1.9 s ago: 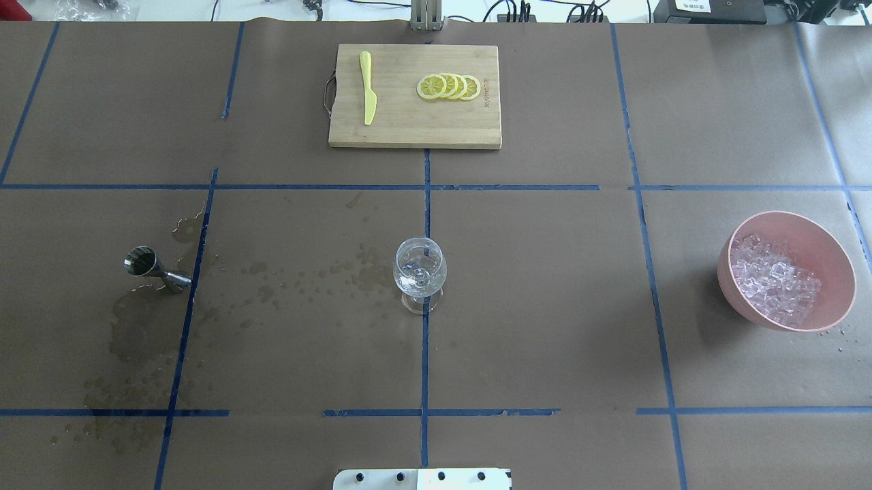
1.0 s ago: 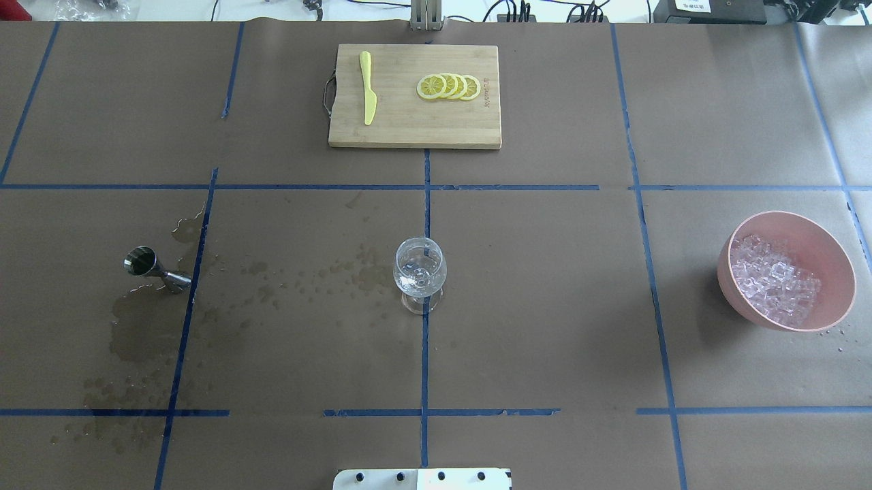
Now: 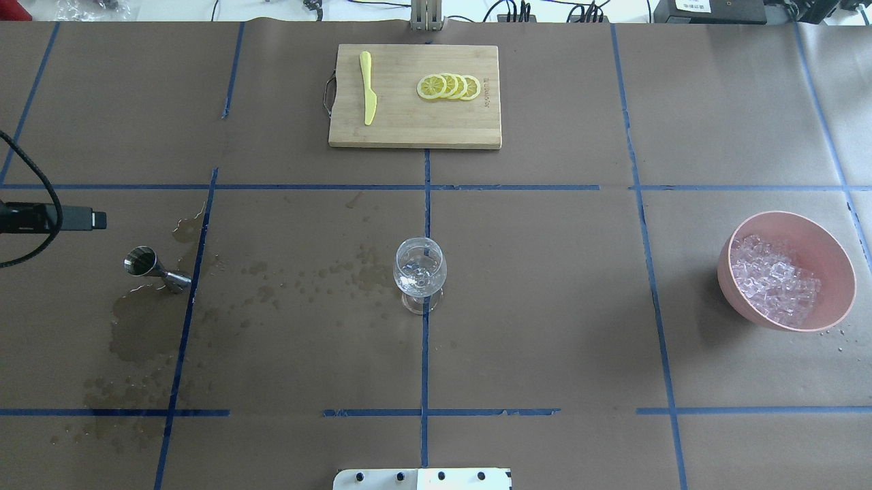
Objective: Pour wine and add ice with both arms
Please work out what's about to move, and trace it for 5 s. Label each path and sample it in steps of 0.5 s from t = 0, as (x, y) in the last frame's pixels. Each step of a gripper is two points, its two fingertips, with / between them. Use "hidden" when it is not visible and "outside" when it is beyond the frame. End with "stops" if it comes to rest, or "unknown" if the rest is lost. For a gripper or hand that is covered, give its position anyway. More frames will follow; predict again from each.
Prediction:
robot's left gripper: (47, 220)/(104, 221) (74, 279)/(131, 277) (99, 318)/(158, 313) (127, 307)/(183, 301) (125, 293)/(178, 286) (138, 284)/(187, 278) (137, 275)/(184, 269) (137, 267)/(180, 261) (145, 262)/(182, 257) (152, 260)/(179, 256) (152, 253)/(163, 251)

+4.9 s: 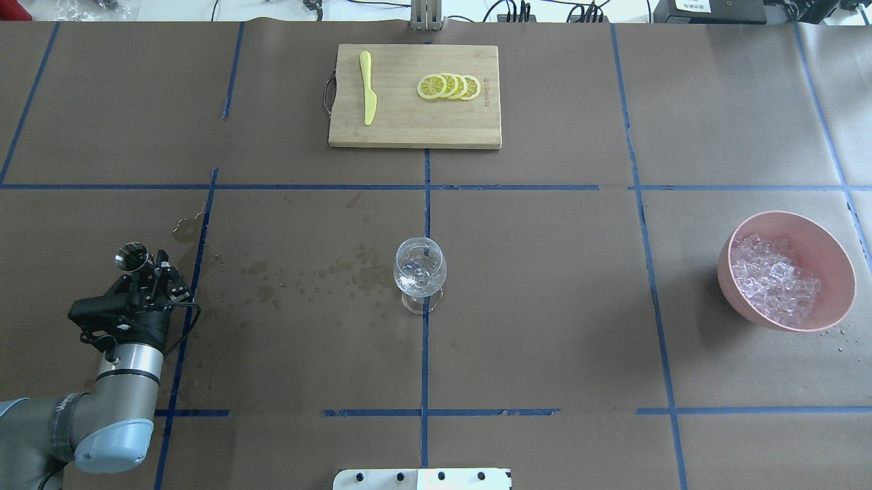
steel jigger: (147, 265) (143, 249) (145, 229) (146, 210) (146, 192) (172, 177) (231, 181) (307, 201) (361, 218) (366, 228) (363, 232)
robot's left gripper: (152, 254)/(164, 252) (153, 238)/(164, 236) (153, 218)/(166, 216) (160, 200)/(174, 199) (156, 177)/(171, 178) (183, 160)/(198, 161) (237, 151)/(252, 154) (319, 179)/(334, 184) (359, 200)/(372, 207) (363, 208)/(374, 216) (363, 211)/(372, 220)
robot's right gripper: outside outside outside (848, 179)/outside (815, 203)/(871, 208) (796, 215)/(852, 224) (794, 228)/(848, 242) (786, 240)/(840, 255) (787, 250)/(840, 265) stops

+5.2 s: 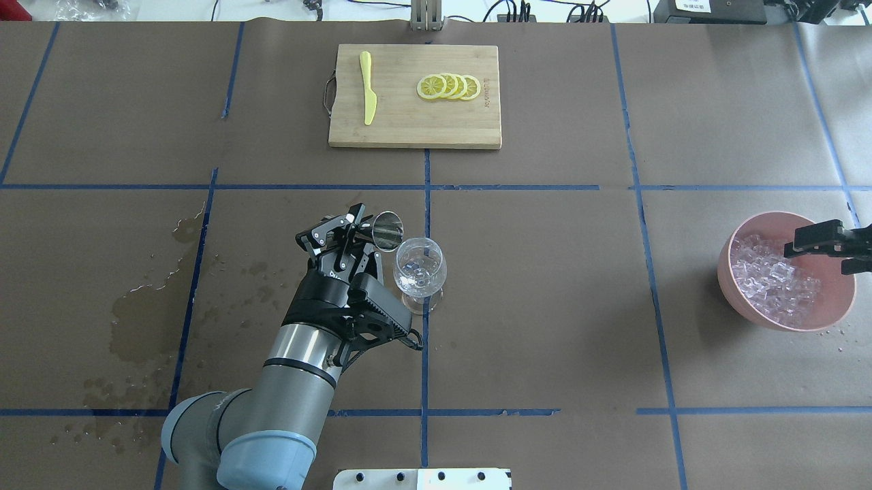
steel jigger: (361, 231) (359, 225) (355, 222) (353, 223) (357, 226) (362, 227) (366, 227) (368, 229) (357, 226) (331, 218) (268, 205)
robot's left gripper: (360, 207)/(369, 216) (357, 200)/(364, 209) (353, 195)/(358, 204) (352, 195)/(356, 205) (360, 199)/(363, 208) (363, 200)/(365, 209) (364, 200)/(370, 209) (360, 199)/(370, 207) (367, 206)/(380, 213) (332, 198)/(345, 204) (279, 192)/(292, 197)

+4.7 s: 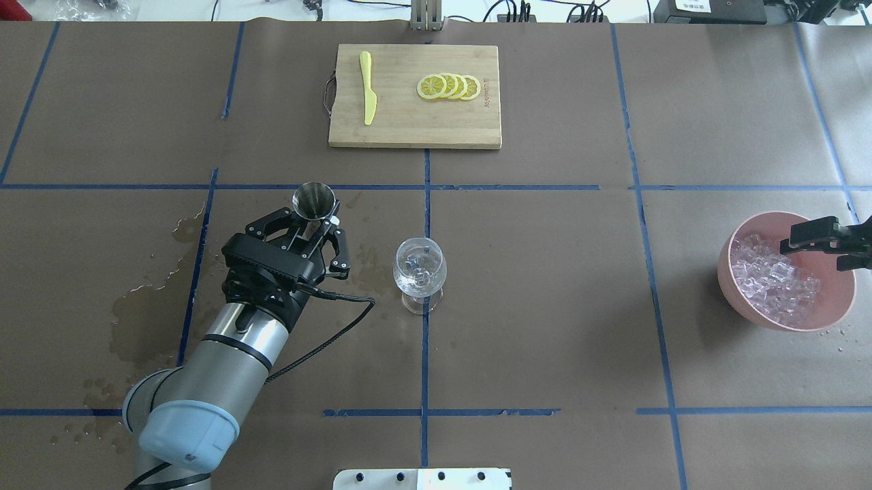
steel jigger: (320, 215) (242, 200) (189, 206) (139, 214) (135, 217) (131, 221) (132, 224) (134, 226) (135, 230) (137, 237) (133, 253)
clear ice cube: (779, 272) (779, 272) (779, 272) (779, 272) (779, 272) (779, 272) (779, 273) (777, 273) (777, 271) (777, 263) (780, 241)
robot's left gripper: (321, 197)/(334, 203) (256, 189)/(268, 194) (190, 194)/(202, 199) (159, 202)/(171, 207) (152, 209)/(164, 213) (152, 211)/(163, 215) (152, 215)/(164, 219) (153, 216)/(164, 221) (156, 218)/(167, 222) (158, 225)/(169, 228) (151, 242)/(161, 244)
robot's right gripper: (782, 249)/(835, 264) (776, 253)/(830, 266) (768, 262)/(823, 275) (763, 263)/(818, 277) (763, 265)/(811, 278) (764, 269)/(806, 280) (766, 273)/(800, 282) (773, 276)/(790, 281) (771, 276)/(787, 281) (772, 269)/(787, 273) (777, 247)/(793, 251)

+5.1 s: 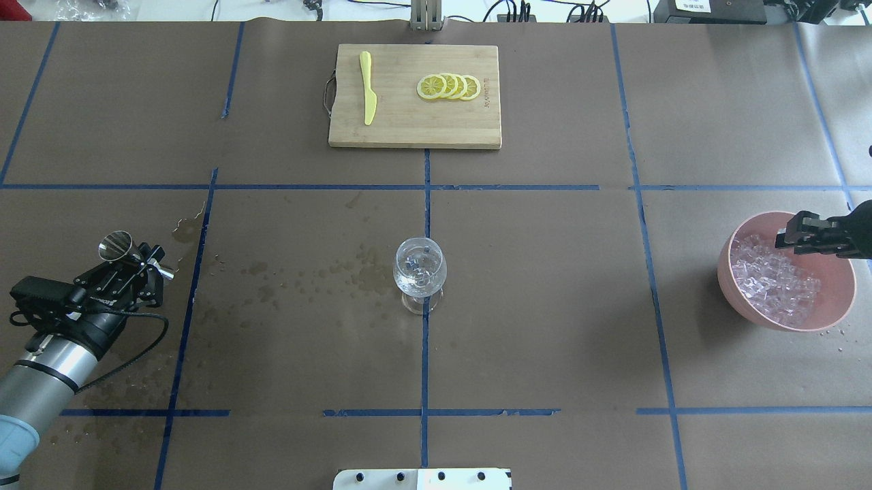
steel jigger: (132, 256) (145, 264) (154, 270) stops
clear ice cube: (781, 237) (786, 216) (790, 201) (790, 197) (783, 188) (775, 178) (759, 167) (721, 156) (683, 144) (584, 155) (497, 189)
robot's left gripper: (152, 246)/(162, 248) (168, 257)/(179, 259) (168, 255)/(179, 257) (162, 255)/(184, 259) (156, 258)/(195, 265) (141, 271)/(187, 283) (134, 284)/(180, 299) (115, 307)/(161, 326) (106, 329)/(156, 349) (93, 332)/(144, 350) (84, 333)/(136, 350)
robot's right gripper: (778, 243)/(793, 248) (783, 219)/(799, 224) (788, 207)/(803, 212) (786, 203)/(802, 208) (780, 195)/(795, 200) (768, 184)/(783, 189) (760, 176)/(775, 181) (746, 169)/(760, 174) (691, 155)/(705, 161) (579, 161)/(594, 167) (482, 200)/(499, 206)

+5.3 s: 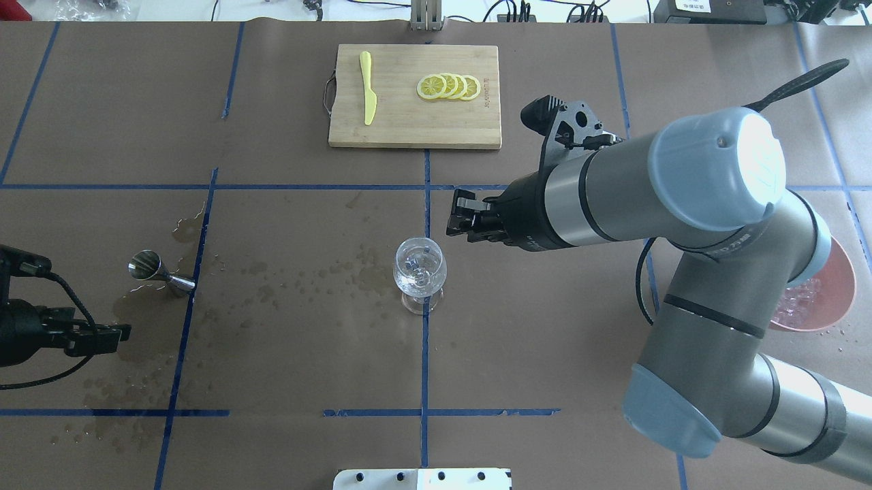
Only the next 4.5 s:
clear ice cube: (454, 225) (431, 243) (411, 254) (413, 263) (419, 270) stops
robot's left gripper: (76, 316)/(128, 332) (72, 314)/(126, 330) (62, 324)/(118, 340) (54, 309)/(111, 326) (62, 263)/(124, 280) (24, 150)/(97, 172) outside/(16, 88) outside outside outside
robot's right gripper: (450, 229)/(468, 234) (424, 257)/(442, 261) (411, 259)/(428, 263) (400, 256)/(434, 264) (401, 243)/(463, 261) (471, 178)/(533, 198) (573, 132)/(635, 135) (692, 97)/(751, 85) (828, 93)/outside outside

